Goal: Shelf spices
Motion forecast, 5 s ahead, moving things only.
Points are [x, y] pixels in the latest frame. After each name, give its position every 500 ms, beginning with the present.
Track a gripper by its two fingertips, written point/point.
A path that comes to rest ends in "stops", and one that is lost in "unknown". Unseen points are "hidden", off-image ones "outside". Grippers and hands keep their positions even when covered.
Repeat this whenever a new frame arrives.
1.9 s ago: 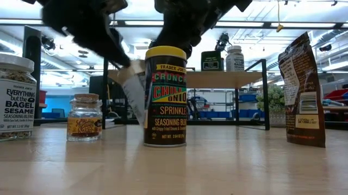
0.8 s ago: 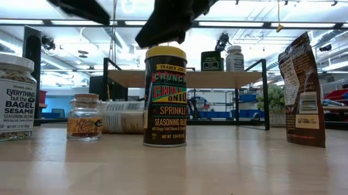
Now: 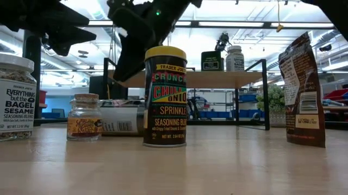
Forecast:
clear jar of beige seasoning: [126, 118] [126, 118] [126, 118] [126, 118] [124, 115] [127, 78] [175, 38] [208, 22] [188, 12] [162, 23] [147, 13]
robot's left gripper: [95, 35]/[87, 21] [95, 37]/[87, 23] [95, 38]/[87, 24] [94, 38]/[87, 24] [95, 38]/[87, 24] [94, 37]/[86, 23] [93, 34]/[84, 18] [93, 34]/[84, 18] [93, 34]/[83, 18] [93, 33]/[83, 18] [99, 29]/[95, 18]
robot's right gripper: [116, 77]/[121, 79] [109, 80]/[119, 86] [111, 97]/[121, 101] [122, 117]/[130, 118] [120, 116]/[129, 117] [117, 71]/[127, 79] [168, 42]/[174, 46] [214, 11]/[226, 15] [167, 4]/[180, 15] [156, 19]/[165, 29] [142, 3]/[150, 18]

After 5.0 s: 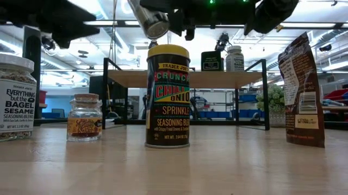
clear jar of beige seasoning: [147, 13] [145, 16] [146, 18] [148, 23] [148, 28] [152, 37] [160, 50] [161, 51] stops
robot's left gripper: [99, 29]/[95, 18] [111, 20]/[107, 6] [135, 21]/[132, 8] [137, 19]/[135, 5] [138, 16]/[135, 2] [140, 21]/[140, 10] [140, 26]/[141, 16] [140, 28]/[141, 18] [139, 34]/[140, 25] [139, 38]/[139, 29] [139, 38]/[139, 29]
robot's right gripper: [142, 3]/[150, 18] [142, 6]/[150, 21] [142, 11]/[150, 25] [142, 18]/[150, 30] [142, 23]/[150, 35] [147, 38]/[156, 46] [153, 52]/[162, 57] [153, 53]/[165, 58] [158, 31]/[172, 36] [180, 31]/[186, 35] [176, 60]/[176, 60]

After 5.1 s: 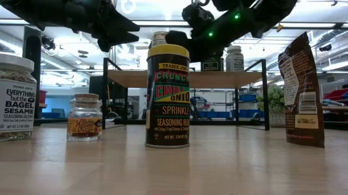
robot's left gripper: [139, 38]/[139, 29] [147, 48]/[148, 38] [147, 47]/[150, 38] [146, 33]/[148, 26] [152, 53]/[154, 49] [152, 58]/[155, 57] [159, 54]/[161, 49] [152, 59]/[154, 58] [151, 34]/[154, 29] [154, 27]/[158, 20] [147, 25]/[151, 18]
robot's right gripper: [174, 62]/[174, 62] [164, 65]/[164, 65] [162, 64]/[163, 64] [162, 64]/[162, 64] [172, 65]/[172, 65] [162, 65]/[162, 65] [179, 65]/[179, 65] [162, 64]/[162, 64] [168, 31]/[168, 31] [203, 6]/[203, 6] [175, 26]/[175, 26]

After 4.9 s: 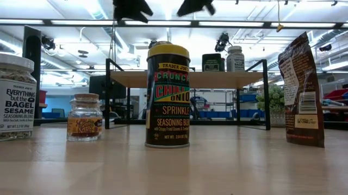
robot's left gripper: [148, 22]/[152, 15] [151, 41]/[155, 36] [152, 47]/[156, 42] [149, 51]/[153, 47] [146, 53]/[151, 50] [150, 49]/[155, 47] [148, 50]/[153, 48] [145, 53]/[149, 52] stops
robot's right gripper: [178, 16]/[178, 16] [173, 41]/[173, 41] [172, 54]/[172, 54] [170, 52]/[170, 52] [167, 48]/[167, 48] [162, 44]/[162, 44] [163, 45]/[163, 45] [169, 42]/[169, 42] [179, 50]/[179, 50] [176, 50]/[176, 50] [179, 52]/[179, 52]

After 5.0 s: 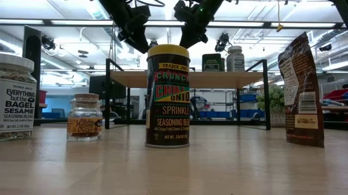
robot's left gripper: [145, 53]/[149, 52] [144, 54]/[147, 53] [144, 54]/[148, 53] [145, 54]/[148, 53] [140, 61]/[143, 59] [136, 75]/[138, 74] [141, 75]/[144, 75] [141, 77]/[144, 77] [142, 76]/[144, 75] [143, 73]/[145, 72] [138, 45]/[141, 42]
robot's right gripper: [178, 52]/[178, 52] [173, 47]/[173, 47] [167, 44]/[167, 44] [165, 52]/[165, 52] [176, 43]/[176, 43] [191, 46]/[191, 46] [196, 54]/[196, 54] [195, 54]/[195, 54] [195, 54]/[195, 54] [195, 54]/[195, 54] [215, 52]/[215, 52]

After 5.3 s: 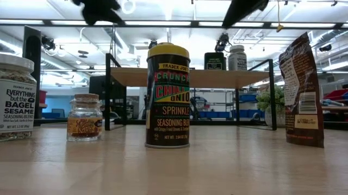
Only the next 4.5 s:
chili onion can with yellow lid: [168, 96] [168, 96] [168, 96] [168, 96] [168, 96] [166, 96] [160, 86] [159, 53] [163, 40] [170, 49]
robot's left gripper: [122, 22]/[121, 10] [101, 10]/outside [101, 7]/outside [98, 29]/[83, 13] [93, 42]/[75, 24] [89, 39]/[67, 19] [88, 23]/outside [76, 4]/outside [74, 11]/outside [74, 13]/outside
robot's right gripper: [225, 28]/[225, 28] outside outside/[171, 6] outside/[163, 3] outside/[140, 22] [172, 54]/[165, 66] [165, 56]/[161, 66] [162, 21]/[161, 32] [167, 20]/[171, 28] [171, 33]/[175, 41]

